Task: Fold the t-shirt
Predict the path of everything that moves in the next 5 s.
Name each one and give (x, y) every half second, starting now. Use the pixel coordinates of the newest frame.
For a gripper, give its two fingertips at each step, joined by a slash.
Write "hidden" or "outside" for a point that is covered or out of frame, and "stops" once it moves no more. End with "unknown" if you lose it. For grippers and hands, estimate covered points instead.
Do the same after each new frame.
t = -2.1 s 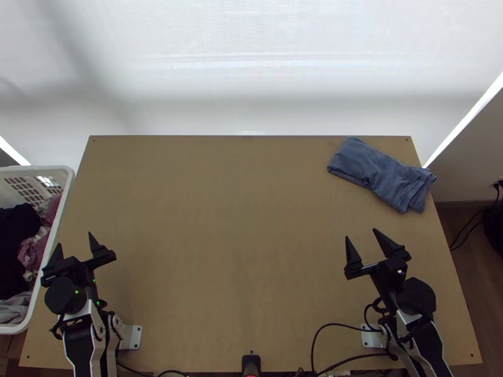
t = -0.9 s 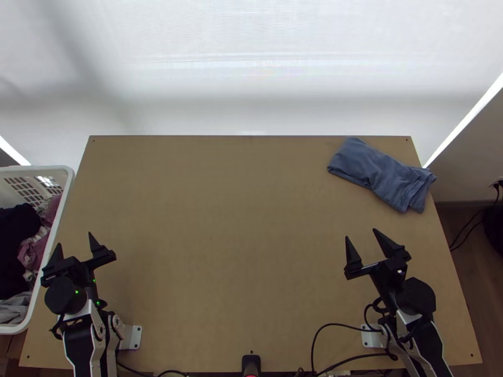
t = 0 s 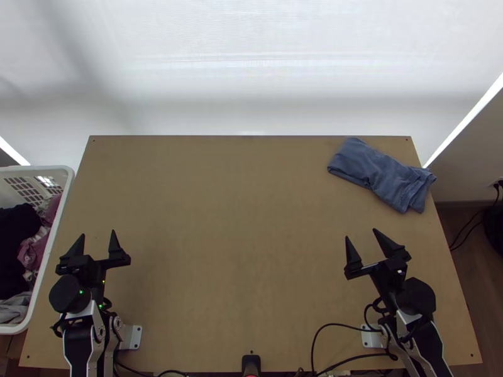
black printed t-shirt: (8, 245) (8, 245) (8, 245) (8, 245) (7, 240) (7, 234) (6, 228) hidden (28, 141) (196, 189) (213, 206)
robot's left gripper: (100, 231)/(100, 231) (33, 215)/(33, 215) outside outside outside outside outside outside outside (161, 171)/(161, 171) (219, 219)/(219, 219)

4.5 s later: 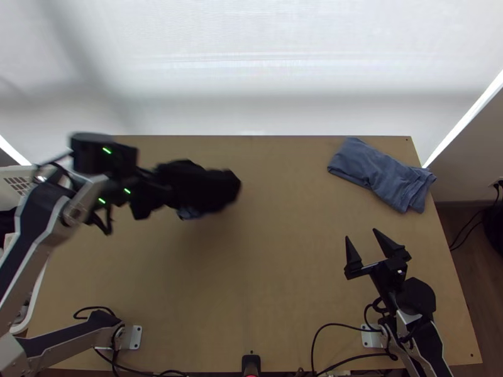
black printed t-shirt: (196, 189) (213, 206) (230, 223) (231, 225) (231, 225) (220, 212) (191, 180) (162, 148) (67, 140) (88, 148) (182, 203)
robot's left gripper: (161, 171)/(161, 171) (219, 219)/(219, 219) (218, 193)/(218, 193) (198, 204)/(198, 204) (205, 228)/(205, 228) (220, 232)/(220, 232) (218, 188)/(218, 188) (131, 90)/(131, 90) outside (62, 63)/(62, 63) (210, 157)/(210, 157)

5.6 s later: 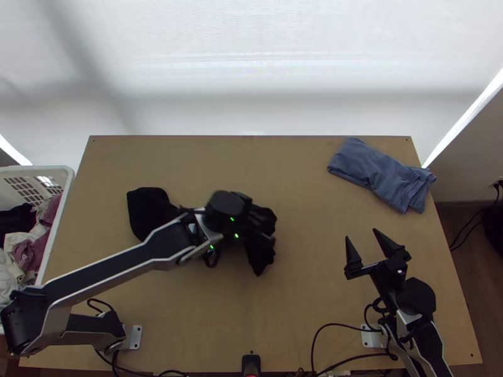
black printed t-shirt: (202, 225) (207, 234) (209, 239) stops
robot's left gripper: (275, 219)/(275, 219) (265, 266)/(265, 266) (239, 287)/(239, 287) (213, 227)/(213, 227) (163, 194)/(163, 194) (147, 201)/(147, 201) (152, 196)/(152, 196) (137, 178)/(137, 178) (150, 191)/(150, 191) (156, 194)/(156, 194) (151, 195)/(151, 195)
robot's right gripper: (360, 231)/(360, 231) (360, 231)/(360, 231) (360, 231)/(360, 231) (360, 231)/(360, 231) (360, 231)/(360, 231) (360, 231)/(360, 231) (360, 231)/(360, 231) (360, 231)/(360, 231) (355, 233)/(355, 233) (345, 238)/(345, 238) (304, 249)/(304, 249)

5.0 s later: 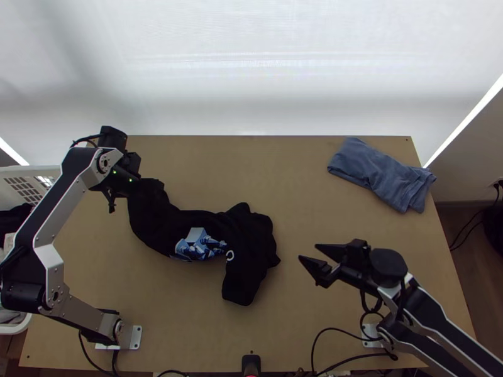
black printed t-shirt: (210, 240) (210, 240) (210, 240) (210, 240) (210, 240) (210, 239) (211, 238) (212, 232) (213, 204) (215, 176) (219, 154)
robot's left gripper: (151, 195)/(151, 195) (148, 202)/(148, 202) (146, 203)/(146, 203) (143, 203)/(143, 203) (140, 203)/(140, 203) (138, 203)/(138, 203) (134, 194)/(134, 194) (145, 192)/(145, 192) (143, 184)/(143, 184) (111, 119)/(116, 117) (51, 99)/(80, 79)
robot's right gripper: (304, 249)/(304, 249) (287, 247)/(287, 247) (279, 269)/(279, 269) (269, 263)/(269, 263) (263, 260)/(263, 260) (258, 256)/(258, 256) (261, 242)/(261, 242) (262, 246)/(262, 246) (270, 205)/(270, 205) (297, 151)/(297, 151) (344, 83)/(344, 83)

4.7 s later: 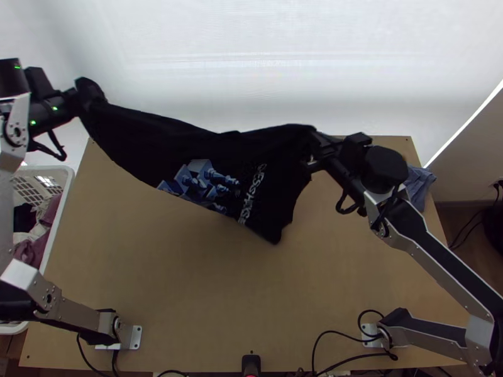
black printed t-shirt: (215, 164) (222, 147) (225, 195) (220, 217) (215, 226) (213, 229) (212, 229) (212, 229) (213, 225) (214, 206) (209, 179)
robot's left gripper: (75, 103)/(105, 88) (65, 128)/(93, 109) (126, 201)/(126, 201) (155, 266)/(177, 272) (167, 272)/(167, 272) (155, 270)/(155, 270) (153, 271)/(153, 271) (155, 269)/(155, 269) (156, 267)/(156, 267) (126, 199)/(126, 199) (66, 149)/(92, 131)
robot's right gripper: (308, 124)/(308, 124) (351, 90)/(351, 90) (331, 150)/(331, 150) (326, 161)/(326, 161) (324, 164)/(324, 164) (323, 171)/(323, 171) (322, 171)/(322, 171) (322, 170)/(322, 170) (322, 170)/(322, 170) (336, 171)/(336, 171) (350, 132)/(350, 132)

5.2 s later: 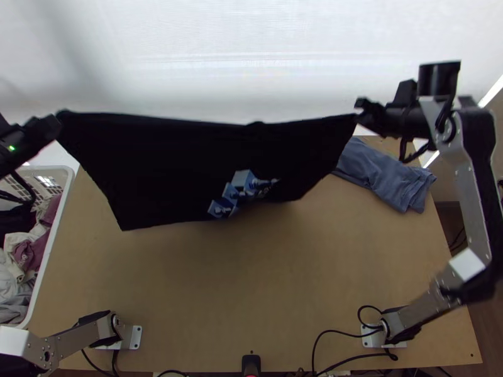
black printed t-shirt: (202, 163) (207, 97) (234, 111) (235, 222) (237, 231) (231, 213) (222, 132) (223, 125) (229, 199) (238, 220) (237, 214)
robot's left gripper: (47, 123)/(73, 104) (18, 69)/(44, 47) outside (64, 150)/(68, 148) (112, 180)/(112, 180) (114, 168)/(130, 154) (79, 77)/(99, 56) (13, 49)/(34, 25) (40, 153)/(44, 151) (107, 173)/(128, 161) (127, 161)/(145, 147)
robot's right gripper: (356, 113)/(356, 113) (399, 29)/(399, 29) outside (434, 164)/(434, 164) (364, 180)/(364, 180) (343, 155)/(343, 155) (377, 61)/(377, 61) (485, 22)/(485, 22) (472, 169)/(472, 169) (364, 168)/(364, 168) (344, 144)/(344, 144)

